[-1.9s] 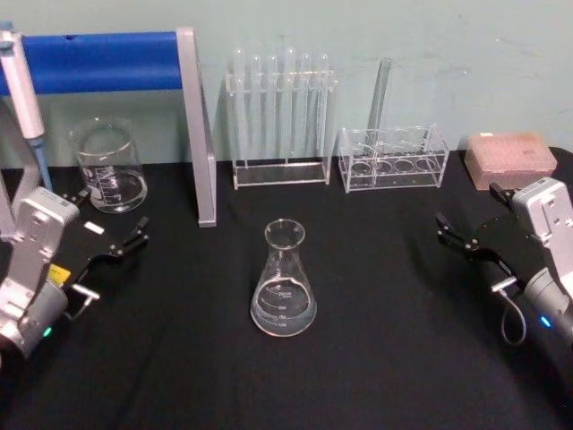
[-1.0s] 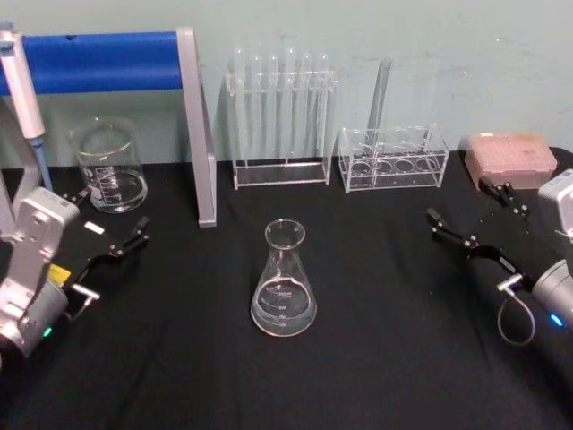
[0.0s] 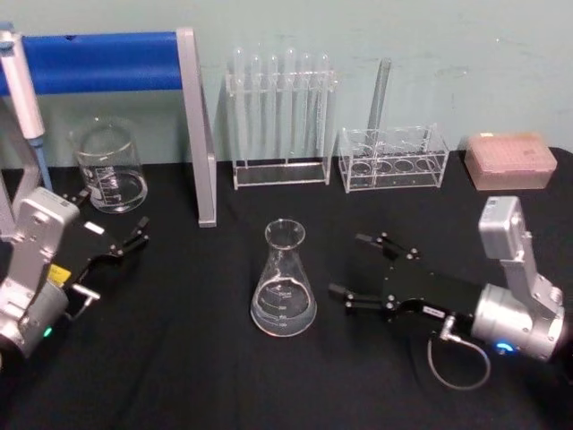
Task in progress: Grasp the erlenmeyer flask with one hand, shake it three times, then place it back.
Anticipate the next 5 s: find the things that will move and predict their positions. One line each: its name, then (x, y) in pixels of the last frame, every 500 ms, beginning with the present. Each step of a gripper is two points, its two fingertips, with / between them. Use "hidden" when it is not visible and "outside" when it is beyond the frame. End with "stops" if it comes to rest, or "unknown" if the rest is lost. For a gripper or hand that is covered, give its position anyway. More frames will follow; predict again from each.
glass erlenmeyer flask: (284, 282) (284, 282) (284, 282) (284, 282) (284, 282) (284, 282) (284, 282) (285, 278) (291, 257) (296, 236) (329, 211)
robot's right gripper: (335, 288)/(362, 241) (297, 284)/(319, 237) (276, 278)/(297, 232) (268, 272)/(290, 227) (268, 270)/(291, 226) (268, 270)/(291, 226) (269, 268)/(289, 228) (273, 258)/(284, 237) (274, 258)/(284, 237) (288, 211)/(303, 193) (350, 146)/(373, 133)

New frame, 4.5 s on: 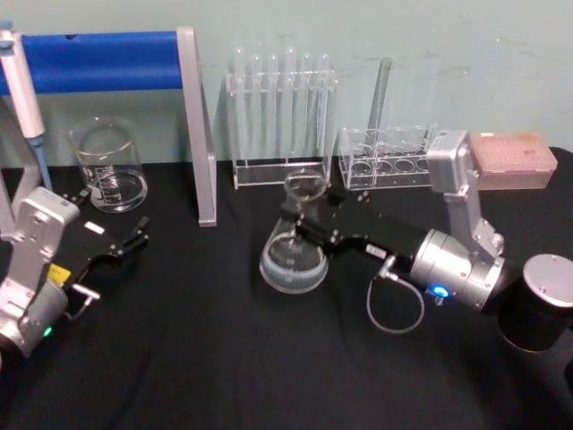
glass erlenmeyer flask: (296, 236) (329, 211) (362, 187) (339, 193) (256, 249) (285, 222) (333, 203) (381, 183) (342, 197) (290, 216) (335, 200)
robot's right gripper: (288, 211)/(303, 193) (350, 146)/(373, 133) (381, 143)/(405, 133) (331, 164)/(354, 149) (245, 222)/(262, 199) (269, 197)/(288, 176) (397, 143)/(422, 131) (426, 140)/(452, 130) (342, 162)/(364, 147) (270, 193)/(289, 174) (320, 169)/(341, 153)

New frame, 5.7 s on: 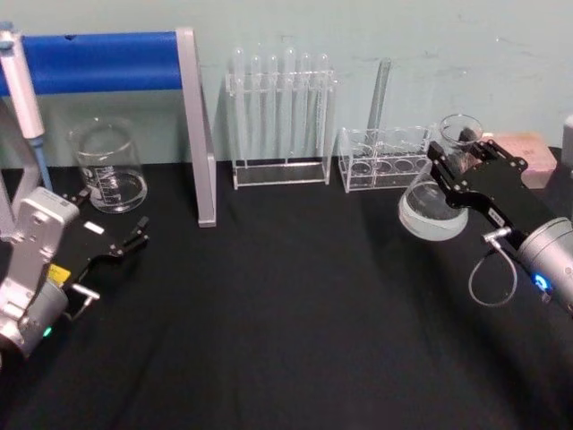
glass erlenmeyer flask: (441, 181) (374, 203) (308, 224) (332, 217) (414, 189) (425, 186) (360, 205) (308, 222) (302, 227) (299, 241) (297, 257)
robot's right gripper: (439, 150)/(465, 140) (369, 167)/(392, 154) (277, 202)/(296, 183) (306, 184)/(326, 167) (417, 154)/(441, 143) (438, 153)/(463, 143) (338, 178)/(359, 163) (298, 192)/(317, 175) (292, 197)/(311, 179) (288, 211)/(306, 193) (286, 232)/(302, 213)

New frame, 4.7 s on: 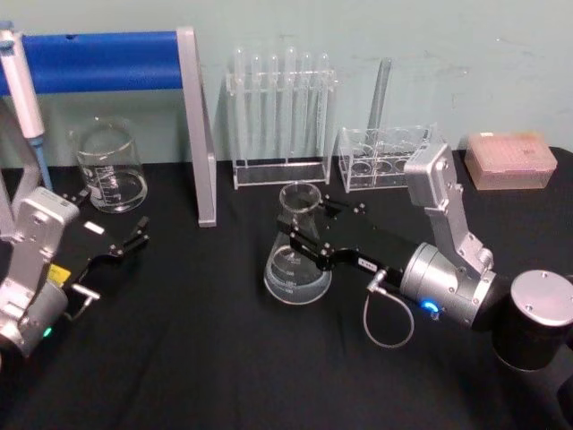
glass erlenmeyer flask: (298, 248) (296, 263) (294, 274) (293, 277) stops
robot's right gripper: (286, 221)/(304, 203) (283, 240)/(299, 221) (280, 250)/(295, 231) (279, 252)/(294, 233) (279, 253)/(294, 234) (277, 256)/(292, 236) (278, 256)/(292, 237) (275, 263)/(294, 237) (270, 270)/(302, 228) (270, 269)/(302, 227) (279, 275)/(309, 233)

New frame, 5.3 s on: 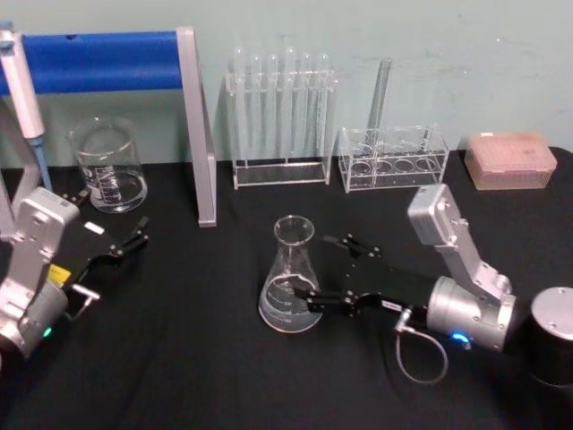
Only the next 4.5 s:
robot's right gripper: (300, 287)/(329, 244) (350, 248)/(387, 212) (370, 166)/(419, 140) (371, 200)/(418, 178) (368, 220)/(414, 198) stops

